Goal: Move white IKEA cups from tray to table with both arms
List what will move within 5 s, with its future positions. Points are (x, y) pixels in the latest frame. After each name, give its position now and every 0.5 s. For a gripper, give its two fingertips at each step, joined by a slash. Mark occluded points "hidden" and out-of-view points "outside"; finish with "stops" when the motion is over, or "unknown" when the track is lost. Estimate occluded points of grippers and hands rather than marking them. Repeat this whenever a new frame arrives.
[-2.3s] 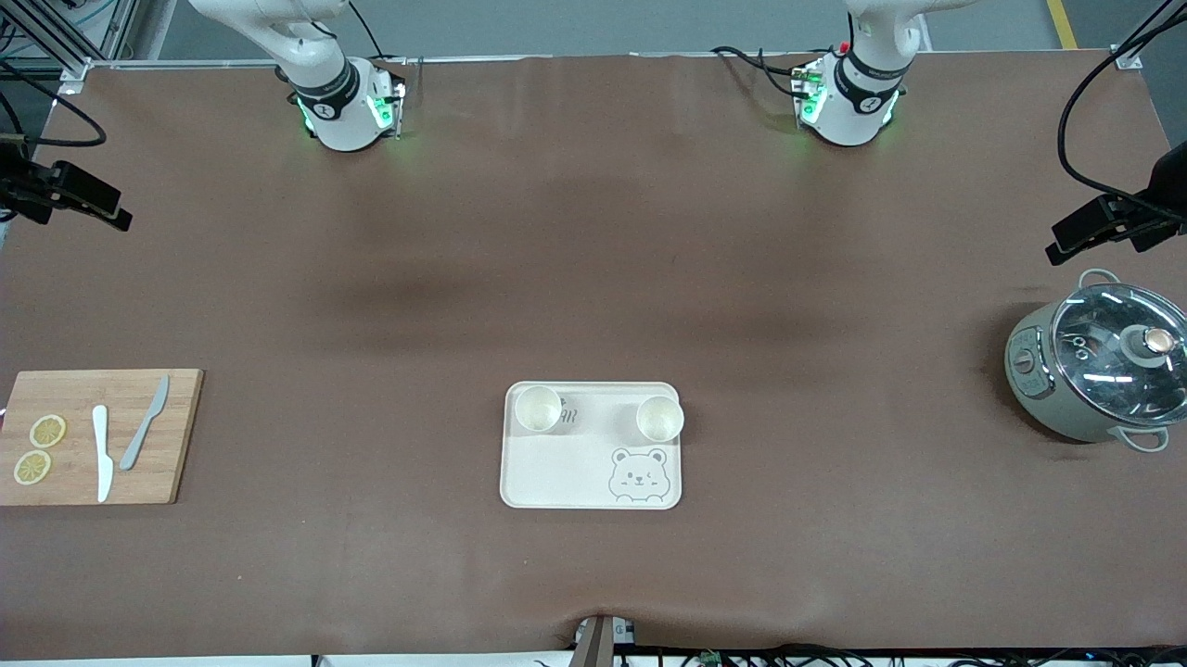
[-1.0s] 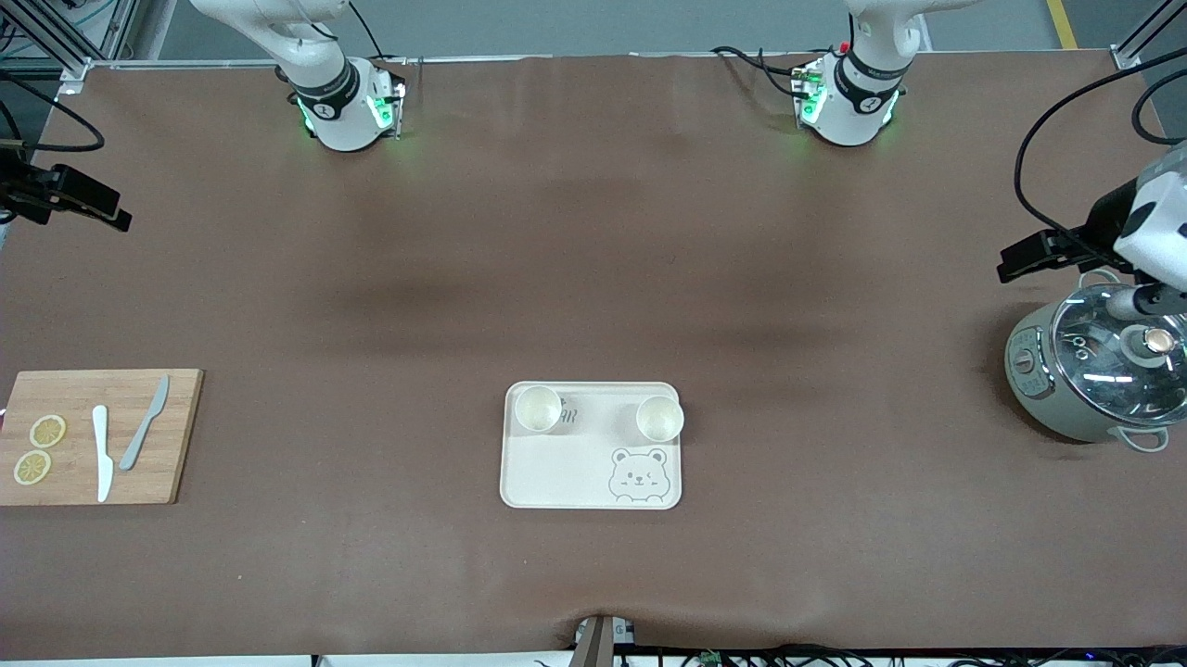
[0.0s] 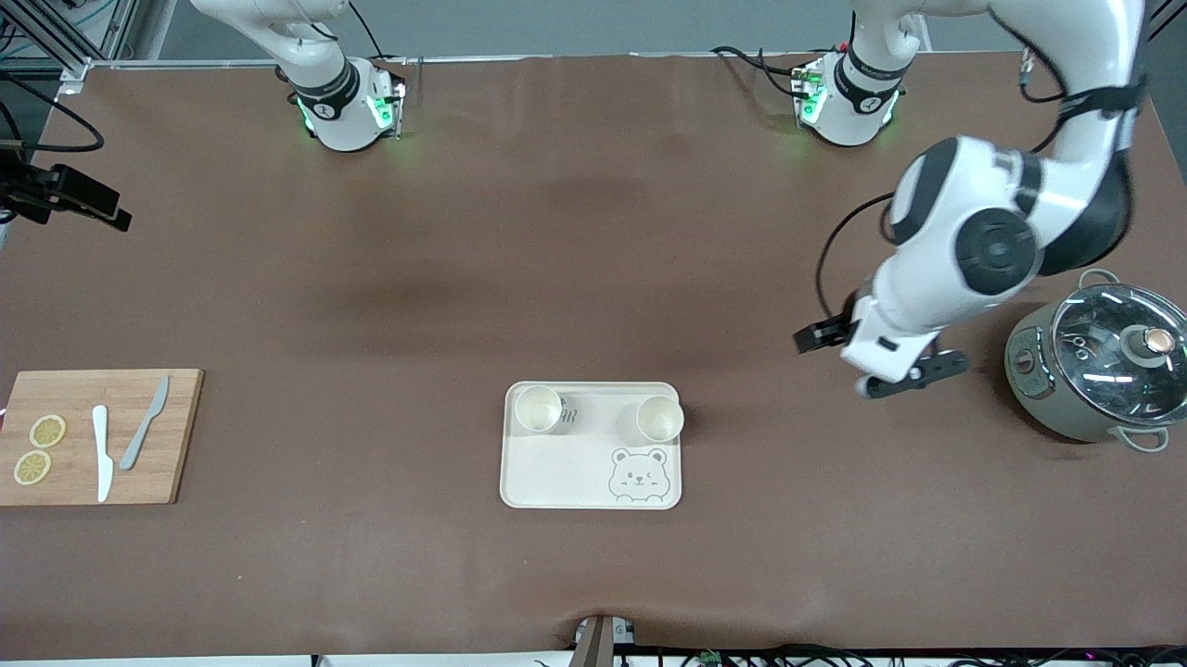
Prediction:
white cup: (540, 409) (540, 409) (540, 409) (540, 409) (540, 409) (540, 409) (540, 409) (539, 416) (525, 416) (455, 403) (347, 384)
white cup: (658, 419) (658, 419) (658, 419) (658, 419) (676, 424) (750, 423) (835, 405) (850, 394) (856, 386) stops
robot's left gripper: (810, 344)/(867, 327) (707, 403)/(752, 376) (662, 418)/(696, 396) (669, 410)/(678, 405) (686, 421)/(687, 420) (761, 416)/(762, 415) (852, 393)/(853, 392) (862, 380)/(863, 379) (862, 380)/(871, 370) (873, 399)/(907, 363) (921, 381)/(972, 353)
robot's right gripper: (52, 217)/(126, 224) (58, 225)/(131, 231) (120, 275)/(186, 280) (185, 325)/(244, 334) (351, 365)/(399, 385) (453, 387)/(492, 411) (489, 386)/(526, 410) (519, 402)/(532, 412) (522, 407)/(523, 408) (443, 387)/(444, 388) (329, 380)/(330, 380)

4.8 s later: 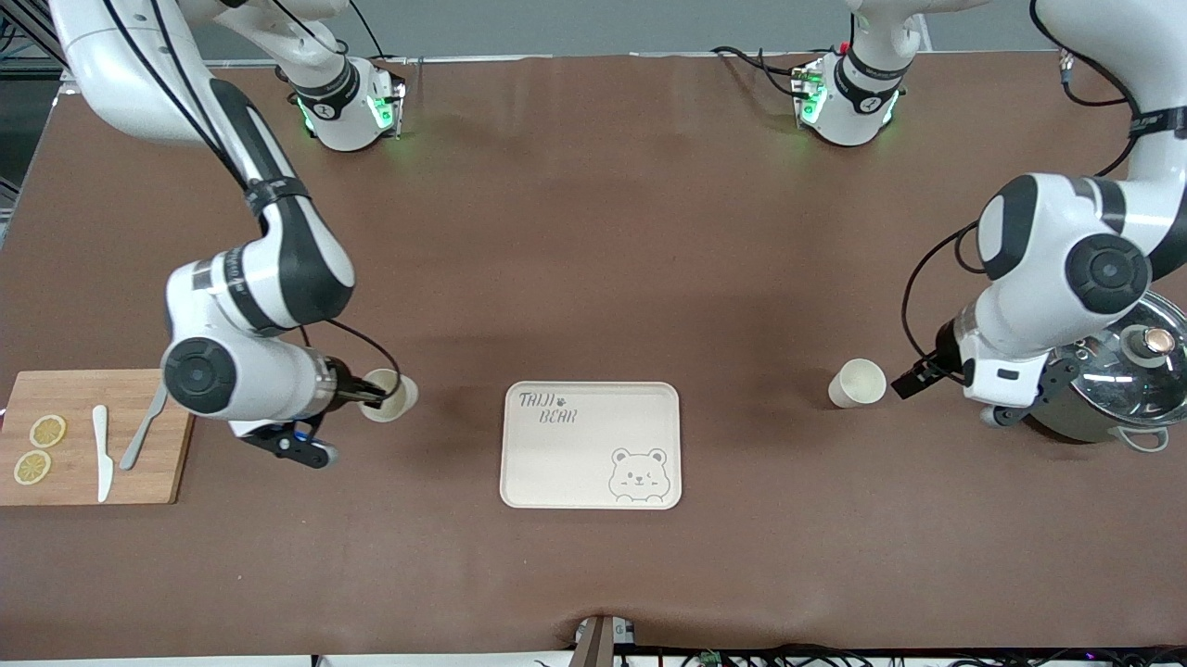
white cup: (388, 395) (301, 374) (272, 365) stops
robot's left gripper: (901, 387)/(946, 355) (942, 354)/(1001, 331) (978, 300)/(1049, 283) (987, 264)/(1063, 249) (1000, 231)/(1081, 216) (992, 213)/(1072, 200) (984, 230)/(1060, 218) (1003, 244)/(1076, 232) (1005, 242)/(1082, 235) (1013, 241)/(1093, 234) (1020, 241)/(1099, 233)
robot's right gripper: (366, 387)/(368, 387) (272, 372)/(274, 372) (245, 362)/(247, 362) (249, 361)/(252, 361) (210, 362)/(252, 361) (144, 372)/(204, 370) (86, 331)/(154, 327) (46, 242)/(121, 234) (55, 235)/(134, 227) (42, 220)/(120, 214) (49, 218)/(126, 211)

